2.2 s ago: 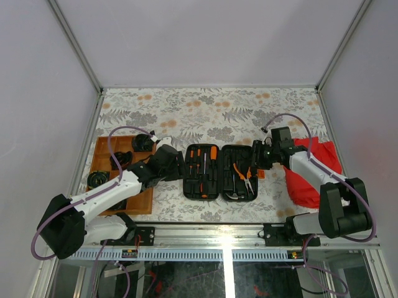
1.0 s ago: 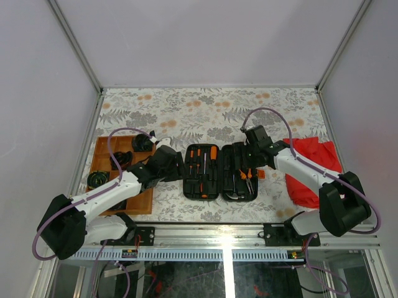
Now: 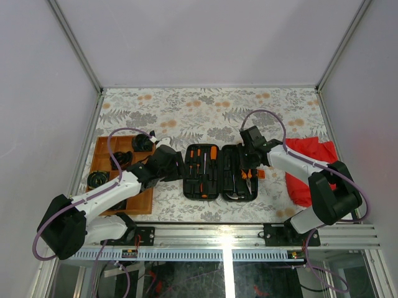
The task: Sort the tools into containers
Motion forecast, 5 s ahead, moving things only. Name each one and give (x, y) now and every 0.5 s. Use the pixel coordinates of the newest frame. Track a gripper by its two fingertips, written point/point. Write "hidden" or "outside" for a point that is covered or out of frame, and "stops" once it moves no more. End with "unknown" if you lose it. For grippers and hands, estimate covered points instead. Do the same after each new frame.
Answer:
robot's right gripper: (239, 167)/(242, 167) (242, 164)/(243, 164) (238, 164)/(242, 164) (238, 166)/(240, 166) (238, 166)/(241, 166) (243, 160)/(249, 160) (247, 165)/(249, 165) (248, 170)/(249, 170) (249, 171)/(250, 171) (249, 173)/(250, 173) (244, 166)/(245, 166)

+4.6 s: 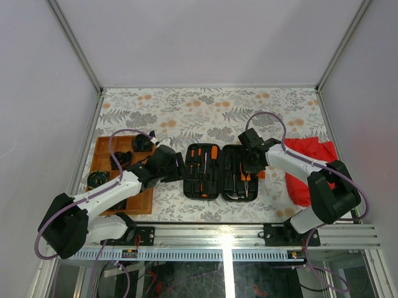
robot's left gripper: (176, 175)/(188, 174) (176, 176)/(187, 174) (176, 176)/(187, 174) (176, 176)/(187, 174) (176, 175)/(187, 173) (176, 174)/(187, 172) (175, 174)/(187, 172) (168, 162)/(182, 158) (161, 153)/(176, 149) (160, 153)/(172, 151) (159, 157)/(169, 155)
robot's right gripper: (249, 172)/(250, 172) (242, 168)/(243, 168) (240, 169)/(241, 169) (240, 170)/(240, 170) (247, 162)/(249, 162) (250, 174)/(251, 174) (249, 175)/(249, 175) (248, 174)/(250, 174) (249, 164)/(255, 163) (246, 176)/(251, 175) (245, 177)/(249, 176)

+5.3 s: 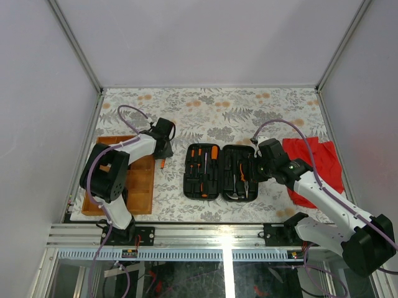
orange utility knife: (164, 157) (171, 159) (180, 162) (193, 171) (193, 172) (194, 172) (194, 172) (194, 172) (194, 172) (195, 172) hidden
robot's left gripper: (163, 157)/(167, 156) (170, 161)/(171, 161) (179, 160)/(180, 160) (210, 163)/(211, 162) (193, 166)/(200, 165) (191, 175)/(196, 174) (192, 175)/(196, 175) (192, 175)/(195, 175) (194, 173)/(194, 173) (194, 175)/(198, 175) (191, 178)/(194, 178)
robot's right gripper: (244, 177)/(248, 177) (244, 178)/(248, 178) (247, 175)/(251, 175) (250, 171)/(254, 171) (250, 172)/(255, 173) stops

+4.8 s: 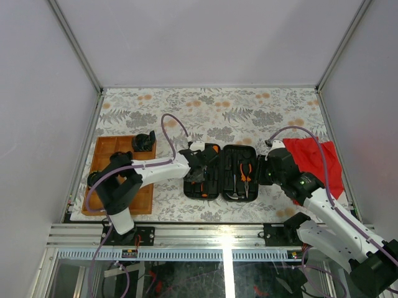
orange utility knife: (195, 172) (205, 168) (211, 169) (224, 170) (231, 171) (229, 172) stops
robot's left gripper: (191, 178)/(194, 178) (192, 177)/(194, 177) (202, 171)/(203, 171) (230, 174)/(231, 174) (234, 177)/(235, 177) (226, 179)/(228, 178) (225, 176)/(230, 175) (202, 165)/(208, 164) (174, 173)/(180, 171) (173, 176)/(179, 175) (174, 177)/(180, 175)
robot's right gripper: (249, 175)/(254, 175) (249, 175)/(254, 175) (252, 172)/(257, 172) (259, 169)/(264, 170) (260, 170)/(265, 171) (259, 170)/(265, 171) (257, 171)/(263, 171) (240, 178)/(246, 178) (231, 175)/(235, 175) (227, 171)/(232, 171) (226, 171)/(229, 172)

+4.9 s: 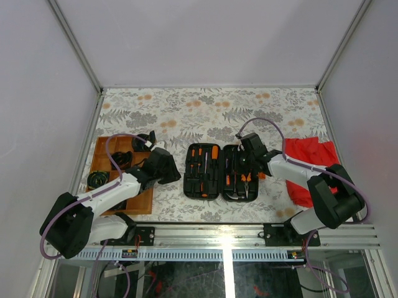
robot's right gripper: (226, 172)/(229, 172) (225, 171)/(227, 171) (227, 168)/(229, 169) (226, 165)/(229, 166) (227, 166)/(227, 166) (227, 167)/(227, 167) (226, 168)/(226, 168) (225, 168)/(225, 168) (228, 163)/(228, 163) (227, 166)/(227, 166) (226, 166)/(226, 166)

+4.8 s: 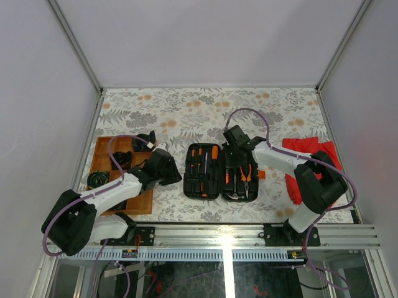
robot's left gripper: (176, 178)/(181, 177) (176, 178)/(181, 177) (176, 178)/(181, 177) (176, 178)/(181, 177) (174, 172)/(181, 170) (182, 173)/(189, 170) (186, 173)/(193, 171) (188, 170)/(194, 168) (191, 169)/(196, 167) (189, 166)/(195, 164) (189, 164)/(195, 162)
robot's right gripper: (227, 167)/(227, 167) (226, 167)/(226, 167) (224, 166)/(224, 166) (227, 158)/(227, 158) (246, 163)/(249, 163) (258, 170)/(265, 172) (255, 171)/(259, 173) (265, 169)/(267, 170) (259, 171)/(260, 172) stops

